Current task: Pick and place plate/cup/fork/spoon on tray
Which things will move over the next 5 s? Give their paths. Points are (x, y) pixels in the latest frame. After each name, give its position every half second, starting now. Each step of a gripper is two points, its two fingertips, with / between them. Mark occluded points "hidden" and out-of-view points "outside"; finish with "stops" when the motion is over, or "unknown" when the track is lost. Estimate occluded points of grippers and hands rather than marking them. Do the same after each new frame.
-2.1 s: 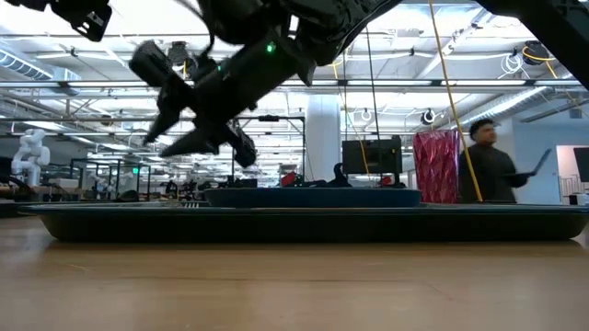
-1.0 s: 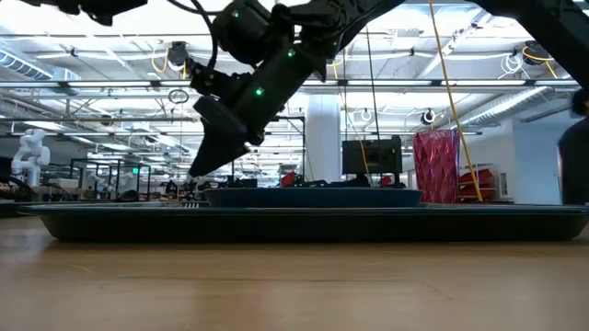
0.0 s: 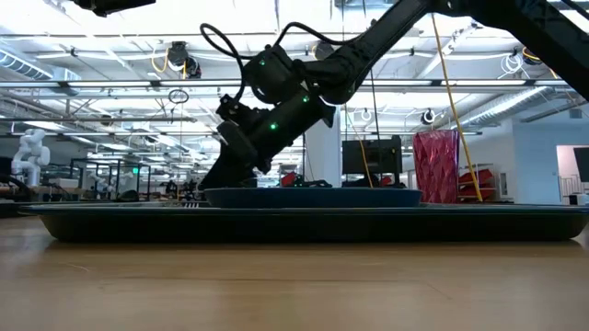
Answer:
robot's right gripper: (200, 182)/(206, 184) (192, 171)/(197, 171) (191, 162)/(197, 164) (217, 180)/(221, 181) (189, 159)/(194, 160) (188, 178)/(193, 179) (187, 203)/(192, 203) (189, 203)/(194, 202) (195, 207)/(200, 206) (193, 199)/(198, 198) (184, 193)/(188, 193)

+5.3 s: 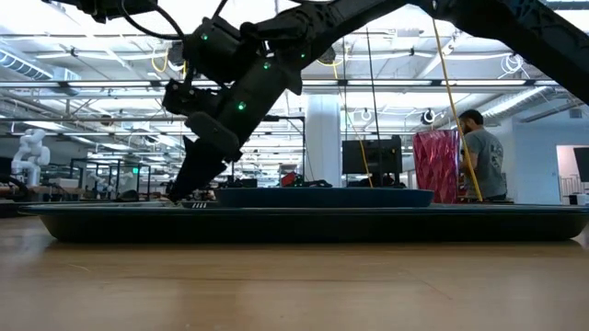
robot's left gripper: (160, 7)/(160, 2) (160, 7)/(160, 2) (160, 7)/(160, 2) (160, 7)/(160, 2) (160, 7)/(160, 2) (160, 7)/(160, 2) (160, 6)/(160, 0) (160, 6)/outside (160, 6)/outside outside outside
robot's right gripper: (171, 195)/(176, 194) (170, 209)/(175, 208) (170, 210)/(175, 209) (168, 212)/(173, 211) (170, 213)/(175, 211) (169, 207)/(174, 206) (174, 178)/(180, 177) (182, 185)/(187, 184) (222, 179)/(226, 176) (286, 157)/(290, 156) (375, 150)/(381, 154)

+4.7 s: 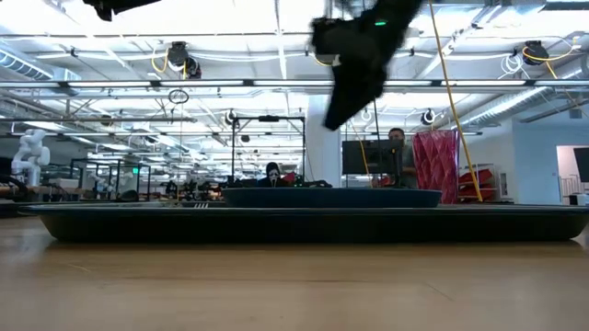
blue plate: (331, 201) (331, 201) (331, 201) (326, 201) (321, 201) (316, 201) stops
robot's right gripper: (320, 131)/(325, 133) (383, 163)/(389, 166) (404, 184)/(412, 184) (413, 207)/(420, 206) (399, 202)/(406, 203) (387, 195)/(394, 196) (378, 189)/(385, 191) (379, 189)/(387, 190) (385, 157)/(392, 157) (399, 108)/(406, 107) (413, 135)/(420, 134)

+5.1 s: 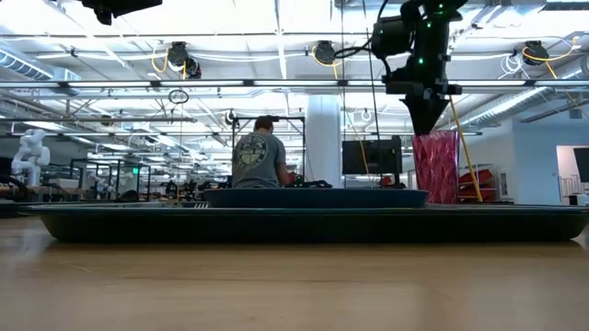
pink faceted cup: (436, 171) (436, 171) (437, 169) (430, 158) (417, 145) (406, 145) (399, 151) (392, 158) stops
robot's right gripper: (417, 140)/(424, 139) (416, 143)/(425, 142) (419, 152)/(423, 150) (422, 146)/(422, 146) (402, 116)/(402, 116) (390, 122)/(390, 122) (380, 128)/(380, 128) (383, 140)/(383, 140) (374, 138)/(377, 139) (373, 136)/(378, 137) (375, 101)/(382, 105)

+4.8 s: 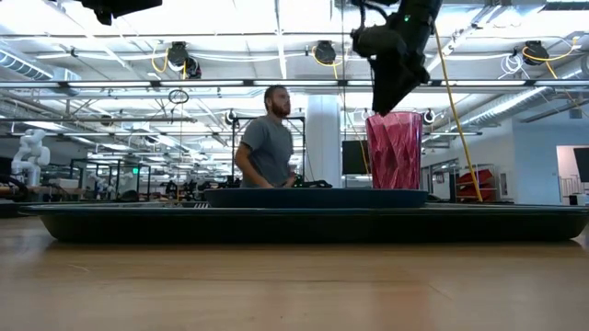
robot's left gripper: (165, 1)/outside (164, 10)/(165, 2) (180, 49)/(180, 43) (202, 88)/(202, 84) (188, 126)/(186, 120) (167, 172)/(165, 171) (161, 204)/(152, 208) (162, 205)/(155, 208) (156, 205)/(145, 209) stops
robot's right gripper: (373, 117)/(379, 120) (385, 65)/(391, 72) (432, 96)/(440, 99) (478, 153)/(484, 154) (479, 145)/(481, 147) (482, 139)/(483, 141) (486, 136)/(487, 139) (489, 137)/(490, 140) (489, 133)/(490, 139) (485, 129)/(486, 136) (485, 129)/(485, 135)

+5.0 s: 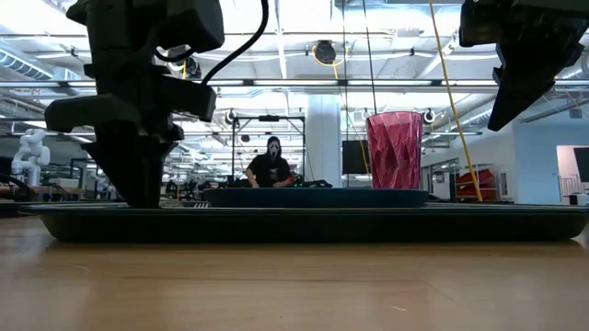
robot's left gripper: (154, 208)/(143, 213) (161, 217)/(150, 224) (158, 218)/(146, 225) (150, 220)/(137, 226) (152, 219)/(139, 226) (161, 218)/(150, 224) (162, 217)/(151, 224) (161, 215)/(150, 221) (163, 205)/(153, 210) (199, 128)/(196, 127) (212, 47)/(210, 40)
robot's right gripper: (485, 129)/(485, 135) (486, 129)/(486, 135) (486, 130)/(486, 136) (486, 130)/(486, 136) (485, 130)/(485, 135) (484, 129)/(485, 135) (485, 129)/(485, 135) (485, 129)/(485, 135) (485, 130)/(485, 136) (472, 118)/(473, 123) (453, 48)/(452, 55)

